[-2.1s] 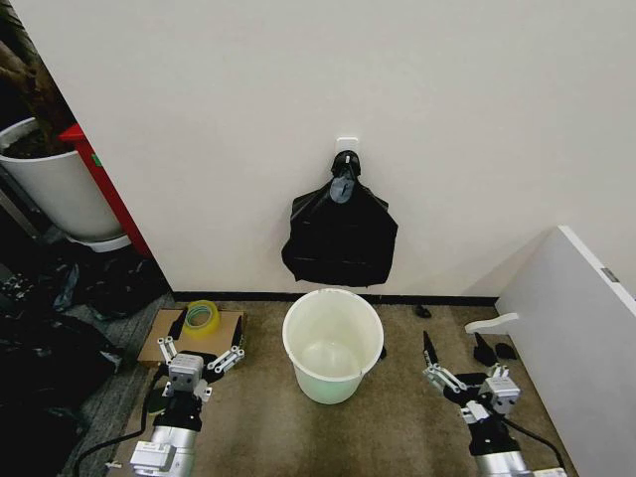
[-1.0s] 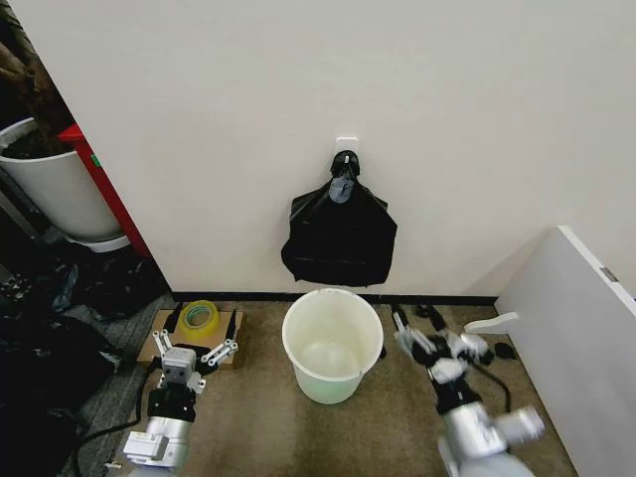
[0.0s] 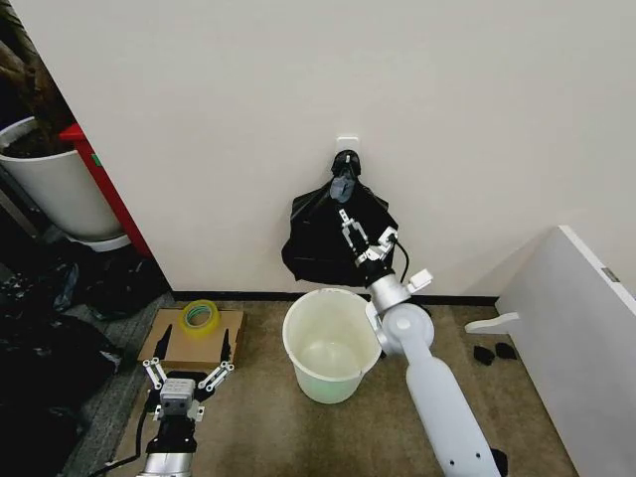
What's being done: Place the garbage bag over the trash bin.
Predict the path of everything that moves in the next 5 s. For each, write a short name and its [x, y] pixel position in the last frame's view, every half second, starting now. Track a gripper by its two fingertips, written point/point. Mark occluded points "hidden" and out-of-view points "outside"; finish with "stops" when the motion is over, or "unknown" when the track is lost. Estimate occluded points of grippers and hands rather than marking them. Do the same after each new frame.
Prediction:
black garbage bag: [340, 231] [338, 231] [338, 231] [340, 232] [342, 234] [344, 248] [340, 262] [341, 269] [342, 267] [343, 262] [343, 261]
robot's left gripper: [172, 329]/[225, 333] [168, 327]/[222, 330] [169, 324]/[222, 327] [171, 325]/[224, 328] [181, 325]/[231, 329] [182, 323]/[233, 327] [186, 323]/[236, 328] [191, 324]/[241, 330] [212, 316]/[259, 327] [265, 271]/[308, 294] [319, 233]/[353, 265]
robot's right gripper: [344, 216]/[337, 202] [348, 196]/[343, 184] [339, 191]/[337, 187] [338, 203]/[338, 203] [339, 266]/[339, 266] [335, 328]/[335, 328] [330, 358]/[330, 358] [328, 374]/[328, 374] [331, 371]/[331, 371] [337, 350]/[337, 351] [332, 348]/[332, 348]

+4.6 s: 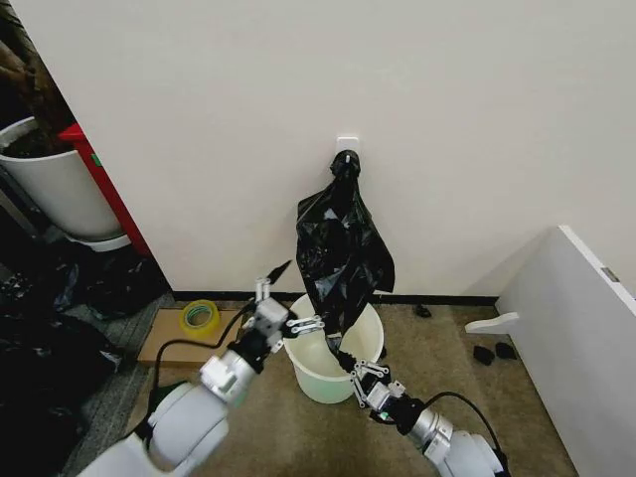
black garbage bag: [343, 261] [343, 261] [343, 260] [343, 258] [342, 258] [333, 260] [329, 260] [328, 259] [327, 258] [328, 259] [329, 273]
robot's left gripper: [291, 265]/[330, 293] [323, 234]/[356, 267] [329, 247]/[350, 267] [326, 256]/[330, 260] [310, 244]/[310, 244] [300, 248]/[300, 248] [292, 257]/[292, 257] stops
robot's right gripper: [333, 351]/[333, 352] [332, 347]/[332, 347] [332, 346]/[332, 346] [334, 345]/[334, 345] [338, 337]/[332, 344] [384, 283]/[353, 300] [358, 255]/[322, 282] [342, 250]/[315, 275] [339, 253]/[329, 263] [348, 258]/[348, 259] [355, 243]/[355, 243]

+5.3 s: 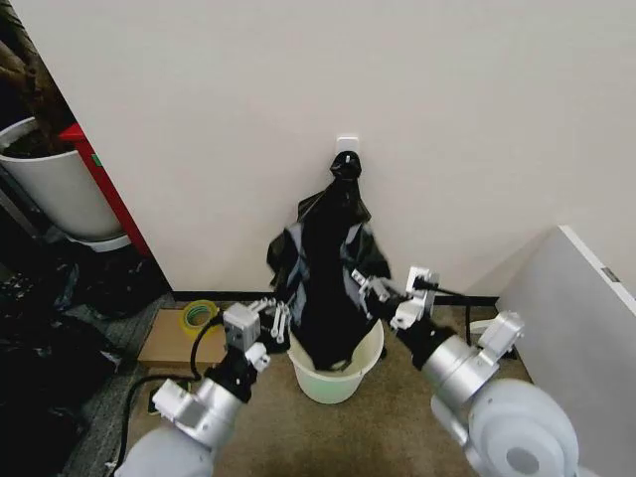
black garbage bag: [328, 290] [327, 336] [325, 314] [328, 313] [332, 312] [334, 318] [332, 326] [329, 334] [326, 344] [321, 356] [322, 358]
robot's left gripper: [296, 273]/[296, 274] [293, 292]/[293, 292] [296, 260]/[296, 260] [319, 224]/[319, 224] [314, 265]/[315, 265] [310, 286]/[310, 286] [289, 299]/[289, 299] [266, 323]/[266, 323] [260, 343]/[260, 343] [256, 346]/[256, 346] [254, 341]/[254, 341]
robot's right gripper: [349, 256]/[349, 256] [343, 275]/[343, 275] [339, 245]/[339, 245] [365, 221]/[365, 221] [355, 265]/[355, 265] [353, 304]/[353, 304] [364, 322]/[364, 322] [392, 351]/[392, 351] [397, 368]/[397, 368] [389, 373]/[389, 373] [389, 370]/[389, 370]

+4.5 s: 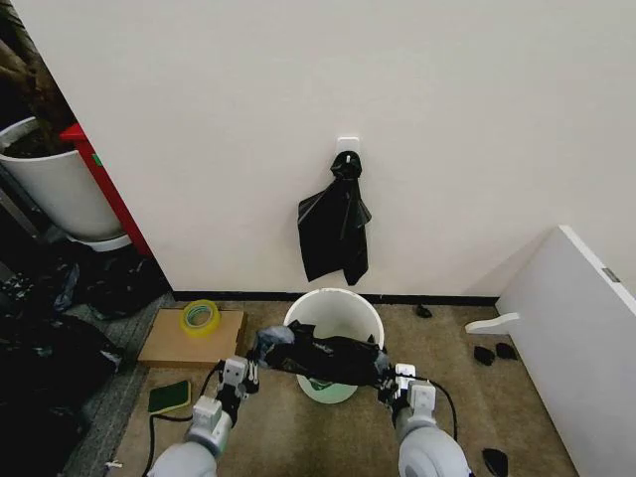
black garbage bag: [321, 356] [322, 358] [324, 359] [324, 360] [324, 360] [324, 360] [323, 360] [320, 362] [320, 356] [329, 350] [338, 327]
white plastic trash bin: [333, 345] [333, 344] [333, 344] [333, 344] [333, 344] [333, 344] [332, 344] [330, 344] [334, 338] [353, 338] [368, 329]
robot's left gripper: [256, 346]/[256, 346] [254, 341]/[254, 341] [243, 350]/[260, 355] [226, 365]/[266, 371] [224, 356]/[267, 359] [203, 370]/[248, 372] [199, 374]/[244, 374] [200, 372]/[245, 372] [200, 368]/[245, 368] [201, 359]/[245, 358] [204, 353]/[249, 354]
robot's right gripper: [389, 373]/[389, 373] [389, 370]/[389, 370] [408, 385]/[389, 384] [421, 353]/[382, 356] [381, 298]/[357, 314] [355, 285]/[336, 302] [347, 293]/[339, 302] [342, 298]/[342, 299] [350, 296]/[350, 296] [380, 303]/[379, 303] [405, 304]/[404, 304]

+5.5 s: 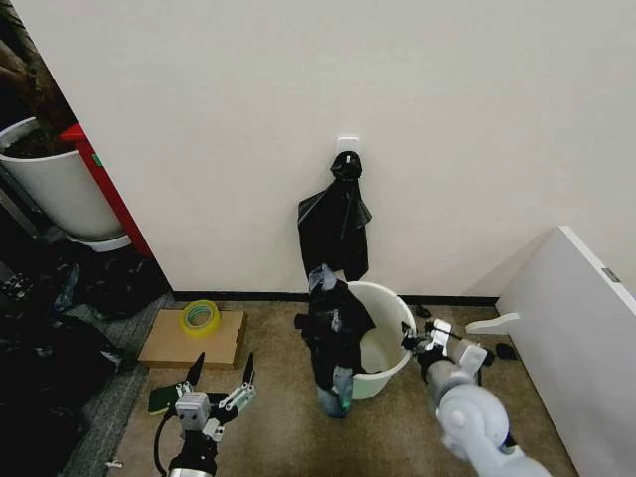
black garbage bag: [335, 336] [322, 348] stops
white plastic trash bin: [366, 339] [350, 351] stops
robot's left gripper: [205, 356]/[250, 356] [205, 359]/[250, 358] [208, 361]/[253, 360] [201, 362]/[246, 361] [198, 364]/[243, 363] [200, 365]/[245, 363] [200, 364]/[244, 362] [205, 362]/[249, 360] [234, 330]/[274, 334] [248, 335]/[285, 339] [279, 332]/[313, 336]
robot's right gripper: [403, 324]/[402, 324] [389, 336]/[388, 335] [396, 335]/[386, 331] [416, 307]/[382, 306] [320, 326]/[284, 347] [318, 326]/[287, 342] [308, 332]/[298, 337] [311, 331]/[311, 331] [337, 320]/[337, 320] stops

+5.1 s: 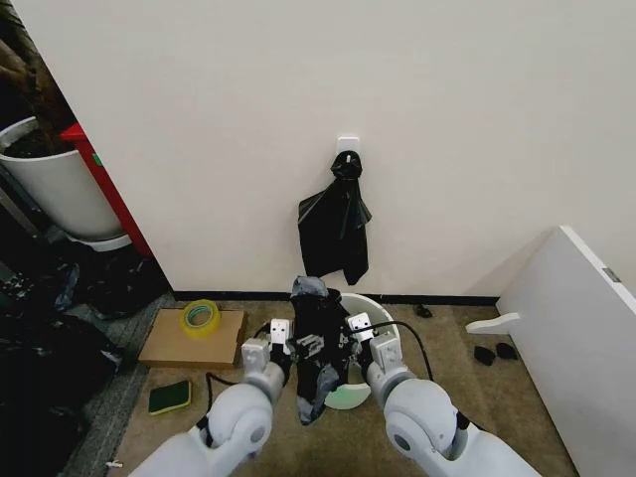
black garbage bag: [320, 345] [320, 345] [321, 345] [320, 341] [314, 322] [316, 321] [313, 329] [312, 337] [311, 345] [310, 349] [309, 351]
white plastic trash bin: [350, 351] [349, 351] [349, 351] [344, 349] [323, 329] [315, 328] [315, 335] [317, 344] [318, 352] [318, 357] [316, 358]
robot's left gripper: [287, 328]/[320, 330] [293, 330]/[320, 330] [302, 339]/[314, 339] [303, 340]/[303, 340] [279, 320]/[280, 320] [267, 323]/[267, 323] [263, 327]/[263, 327] [266, 334]/[267, 334] [270, 336]/[271, 336] stops
robot's right gripper: [339, 321]/[339, 321] [339, 321]/[338, 321] [340, 321]/[339, 321] [340, 321]/[340, 321] [369, 310]/[369, 310] [385, 319]/[385, 319] [375, 296]/[355, 314] [350, 297]/[334, 338] [331, 310]/[329, 344] [328, 326]/[329, 339] [325, 331]/[325, 331]

